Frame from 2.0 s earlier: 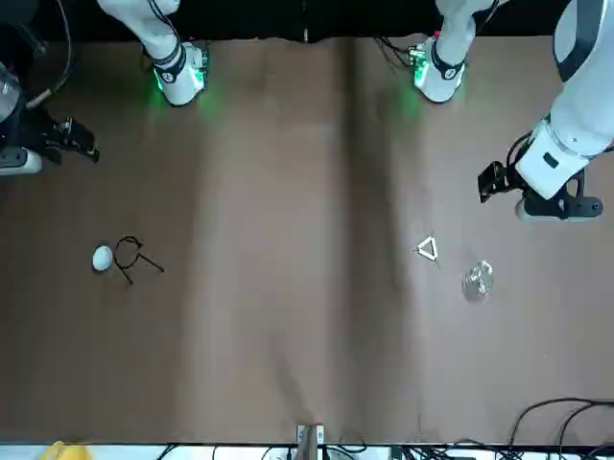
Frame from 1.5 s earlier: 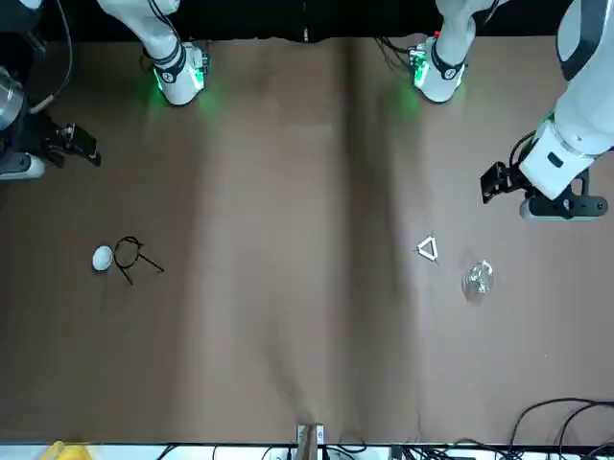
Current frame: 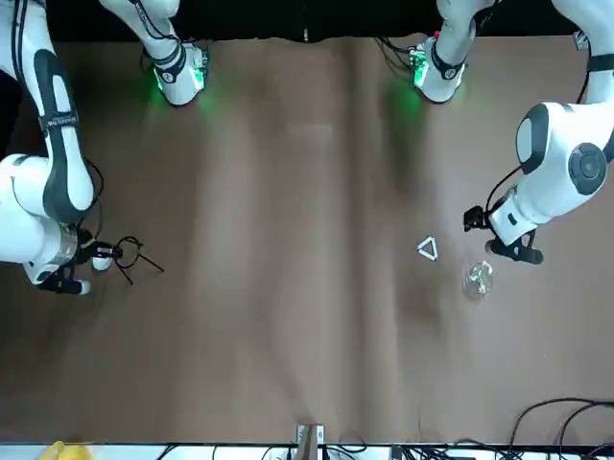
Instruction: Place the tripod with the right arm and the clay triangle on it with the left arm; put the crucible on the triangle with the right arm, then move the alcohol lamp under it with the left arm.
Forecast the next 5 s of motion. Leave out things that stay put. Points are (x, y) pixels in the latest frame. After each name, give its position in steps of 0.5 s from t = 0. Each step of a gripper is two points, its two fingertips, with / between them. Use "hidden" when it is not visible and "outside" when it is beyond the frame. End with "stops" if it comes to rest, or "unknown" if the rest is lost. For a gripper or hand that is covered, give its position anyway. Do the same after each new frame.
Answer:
black wire tripod: (134, 258) (134, 258) (134, 258) (135, 262) (147, 259) (167, 250) (220, 241) (276, 232) (293, 233) (301, 237) (302, 237)
white clay triangle: (428, 248) (428, 248) (428, 248) (428, 248) (428, 248) (428, 248) (431, 252) (435, 257) (445, 263) (457, 269) (439, 264)
left gripper: (122, 257)/(121, 249) (122, 258)/(121, 250) (126, 261)/(125, 253) (125, 262)/(124, 255) (134, 256)/(134, 251) (156, 246)/(156, 241) (216, 234)/(215, 229) (278, 223)/(277, 217) (297, 224)/(296, 218) (305, 228)/(304, 222) (307, 229)/(306, 223)
right gripper: (465, 231)/(465, 222) (455, 237)/(455, 229) (437, 244)/(436, 236) (428, 246)/(427, 239) (427, 246)/(427, 240) (428, 246)/(428, 241) (428, 251)/(428, 247) (429, 257)/(429, 252) (440, 261)/(439, 256) (453, 265)/(452, 259) (438, 259)/(437, 253)

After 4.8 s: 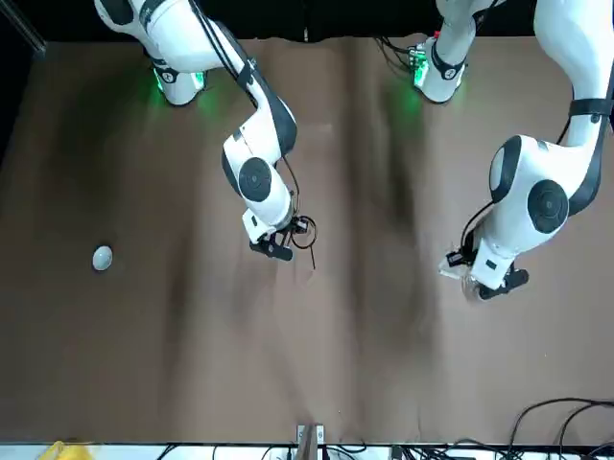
white clay triangle: (452, 268) (421, 258) (385, 240) (360, 226) (335, 225) (309, 225) (302, 227) stops
left gripper: (307, 228)/(306, 222) (307, 230)/(306, 224) (308, 233)/(307, 224) (287, 238)/(287, 228) (224, 252)/(224, 242) (152, 264)/(151, 256) (109, 263)/(108, 254) (104, 263)/(103, 254) (98, 263)/(97, 255) (99, 260)/(98, 254) (99, 257)/(98, 253)
right gripper: (450, 264)/(449, 258) (420, 252)/(419, 246) (382, 235)/(381, 229) (354, 221)/(354, 215) (329, 222)/(329, 217) (303, 224)/(303, 220) (296, 227)/(296, 222) (297, 231)/(296, 224) (298, 234)/(296, 226) (354, 252)/(352, 242) (434, 267)/(431, 256)

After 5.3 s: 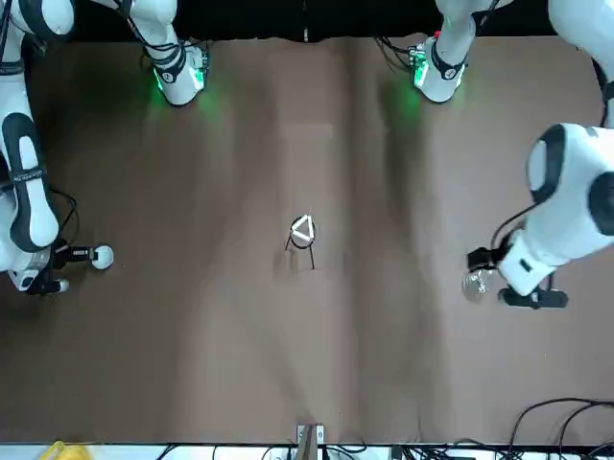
white ceramic crucible: (103, 257) (117, 264) (164, 248) (213, 230) (261, 216) (299, 226) stops
glass alcohol lamp: (478, 280) (478, 280) (478, 280) (478, 280) (478, 280) (478, 280) (478, 280) (477, 282) (476, 287) (474, 291) (471, 292)
left gripper: (98, 257)/(97, 253) (111, 265)/(110, 260) (158, 247)/(158, 242) (208, 228)/(207, 222) (256, 213)/(256, 207) (293, 224)/(293, 219) (297, 227)/(297, 223) (302, 225)/(302, 220) (300, 227)/(300, 222) (299, 230)/(299, 224) (297, 237)/(297, 230)
right gripper: (470, 269)/(468, 258) (520, 263)/(523, 249) (526, 276)/(524, 253) (529, 290)/(521, 259) (530, 302)/(516, 264) (519, 305)/(504, 268) (503, 301)/(492, 265) (493, 301)/(481, 265) (485, 307)/(473, 271) (479, 310)/(466, 276) (474, 310)/(461, 279)

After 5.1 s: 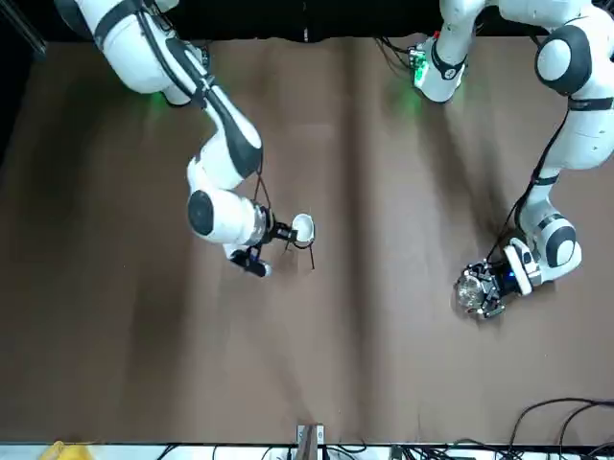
glass alcohol lamp: (470, 292) (420, 284) (378, 273) (356, 266) (343, 262) (330, 257) (327, 250) stops
left gripper: (296, 239)/(296, 231) (238, 248)/(238, 239) (195, 254)/(194, 244) (166, 243)/(165, 232) (138, 214)/(137, 203) (109, 176)/(108, 166) (100, 161)/(99, 151) (99, 159)/(98, 150) (100, 154)/(99, 146) (99, 146)/(98, 138) (97, 143)/(97, 135)
right gripper: (473, 310)/(460, 280) (418, 304)/(411, 272) (374, 292)/(374, 260) (350, 284)/(353, 251) (336, 280)/(340, 247) (325, 275)/(328, 241) (321, 267)/(324, 235) (319, 262)/(323, 230) (317, 260)/(321, 227) (317, 261)/(320, 228) (319, 265)/(323, 229)

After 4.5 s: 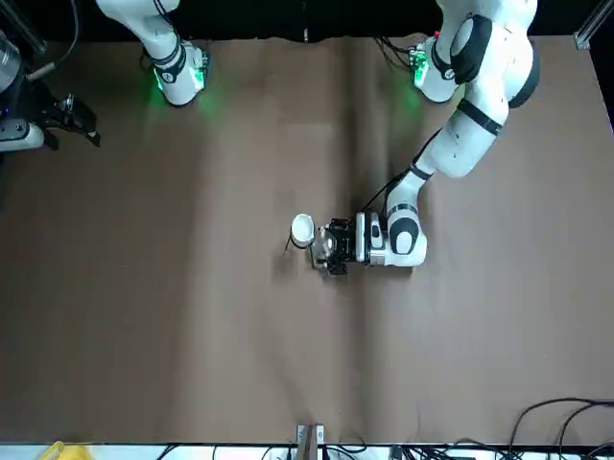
glass alcohol lamp: (322, 246) (323, 247) (324, 251) (325, 255) (323, 255) (319, 253) (308, 246) (300, 244) stops
left gripper: (99, 146)/(98, 137) (97, 143)/(97, 134) (97, 143)/(97, 134) (98, 143)/(98, 134) (98, 146)/(98, 137) (98, 150)/(98, 141) (92, 156)/(93, 148) (90, 158)/(91, 149) (89, 158)/(90, 149) (88, 157)/(89, 149) (105, 160)/(105, 151)
right gripper: (317, 261)/(319, 228) (319, 265)/(323, 229) (327, 271)/(328, 237) (335, 277)/(334, 245) (333, 272)/(332, 245) (328, 265)/(328, 242) (317, 256)/(318, 234) (309, 253)/(312, 231) (331, 272)/(333, 243) (357, 292)/(357, 255) (382, 297)/(377, 255)

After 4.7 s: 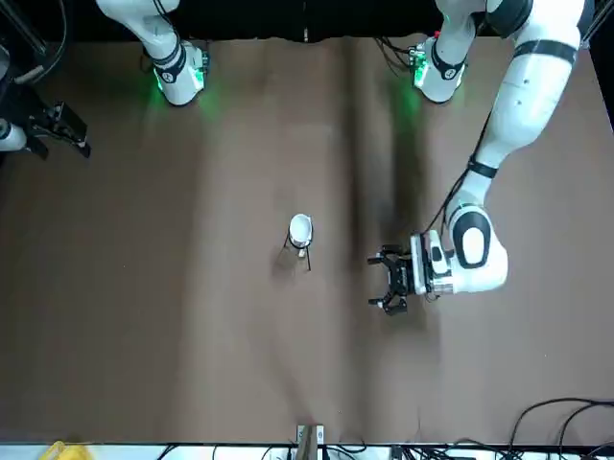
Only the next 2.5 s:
left gripper: (87, 157)/(88, 149) (120, 162)/(121, 153) (154, 168)/(153, 157) (136, 171)/(135, 161) (98, 165)/(99, 156) (85, 159)/(86, 150)
right gripper: (368, 302)/(367, 261) (394, 293)/(385, 251) (420, 283)/(403, 241) (448, 233)/(438, 208) (481, 187)/(479, 176) (500, 177)/(497, 167)

